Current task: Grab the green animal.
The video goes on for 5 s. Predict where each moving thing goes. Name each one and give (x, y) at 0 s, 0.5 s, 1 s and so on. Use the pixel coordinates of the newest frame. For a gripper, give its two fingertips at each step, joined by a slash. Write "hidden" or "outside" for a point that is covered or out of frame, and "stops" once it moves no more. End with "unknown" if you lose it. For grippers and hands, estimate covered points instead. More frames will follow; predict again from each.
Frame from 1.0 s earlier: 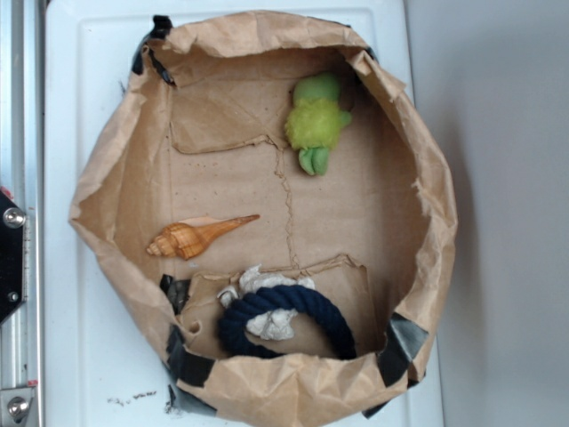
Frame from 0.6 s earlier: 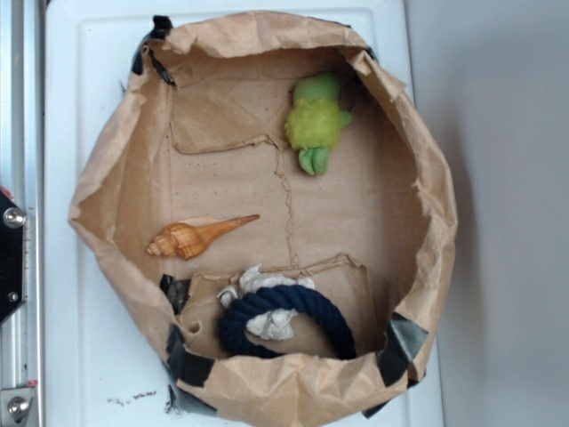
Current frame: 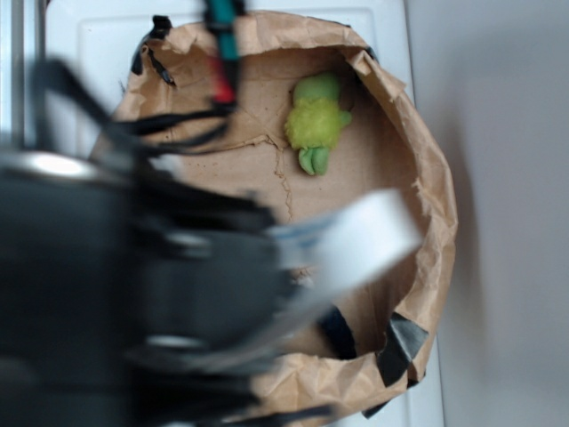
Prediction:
black robot gripper: (182, 218)/(233, 298) (264, 221)/(313, 282) (253, 213)/(303, 268) (241, 204)/(292, 254) (260, 217)/(311, 267) (331, 198)/(385, 250) (341, 184)/(400, 238) (339, 164)/(400, 216) (319, 154)/(379, 207) (277, 160)/(332, 215) (251, 169)/(300, 217)

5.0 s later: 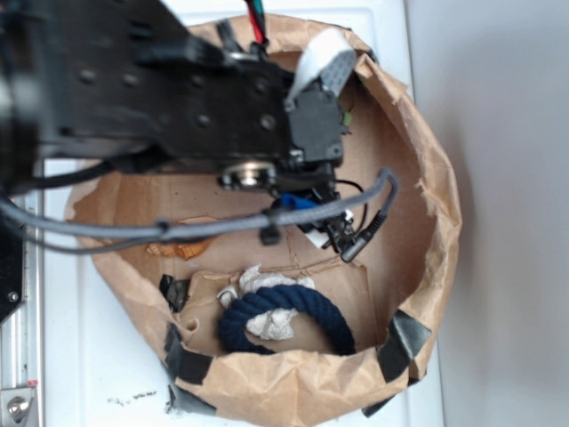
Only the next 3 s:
black robot gripper: (251, 169)/(300, 217) (280, 166)/(328, 212) (265, 143)/(309, 188) (277, 131)/(320, 173) (292, 121)/(337, 159) (304, 122)/(346, 156) (304, 129)/(340, 157)

